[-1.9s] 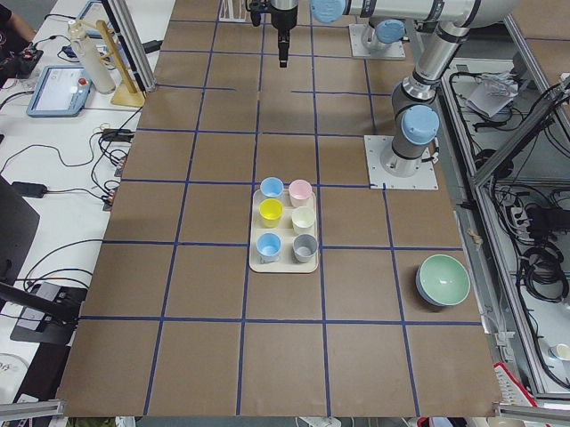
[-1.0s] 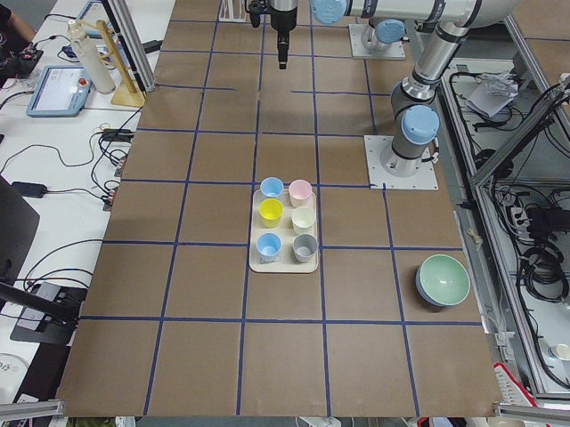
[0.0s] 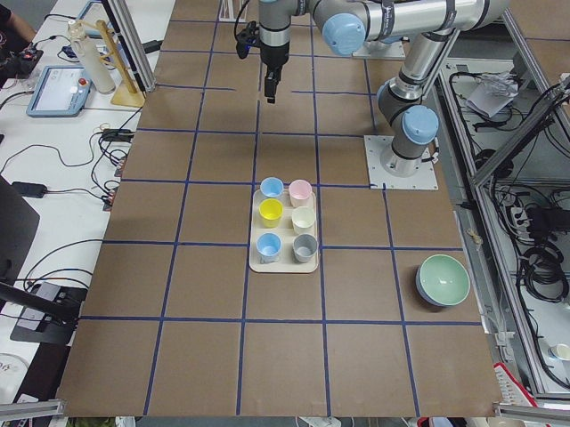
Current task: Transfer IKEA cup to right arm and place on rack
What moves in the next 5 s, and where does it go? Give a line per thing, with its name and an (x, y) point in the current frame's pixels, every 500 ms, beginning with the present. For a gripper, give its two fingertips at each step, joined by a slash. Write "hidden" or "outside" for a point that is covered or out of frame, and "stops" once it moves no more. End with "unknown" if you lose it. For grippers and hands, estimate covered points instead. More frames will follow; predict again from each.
light blue cup: (268, 246) (268, 246) (268, 246) (268, 246) (268, 246) (268, 246) (268, 247) (268, 247) (267, 244) (263, 202) (262, 148)
robot's left gripper: (272, 103)/(277, 82) (270, 136)/(279, 114) (257, 184)/(273, 162) (249, 232)/(266, 210) (253, 256)/(269, 233) (258, 268)/(272, 244) (258, 273)/(271, 251) (264, 264)/(266, 261) (263, 259)/(264, 258) (257, 228)/(258, 227) (261, 149)/(262, 148)

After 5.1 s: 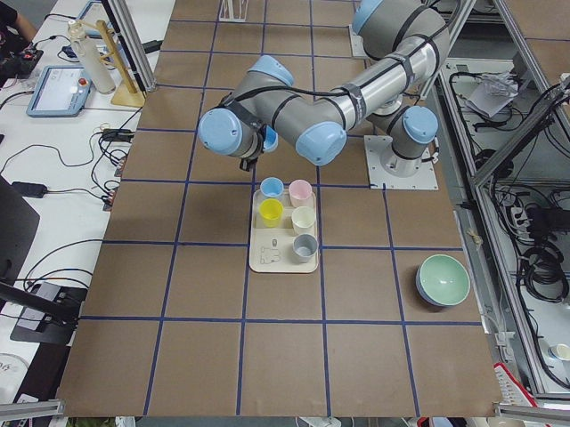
robot's left gripper: (262, 136)/(262, 135) (269, 69)/(269, 68) (271, 23)/(271, 22) outside outside outside outside outside outside outside outside

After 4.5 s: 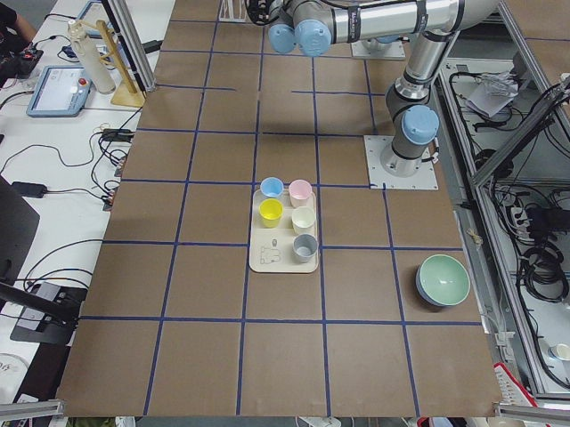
robot's left gripper: outside outside outside (285, 19)/outside (273, 53)/(275, 27) (268, 75)/(269, 55) (269, 78)/(269, 60) (264, 78)/(264, 61) stops

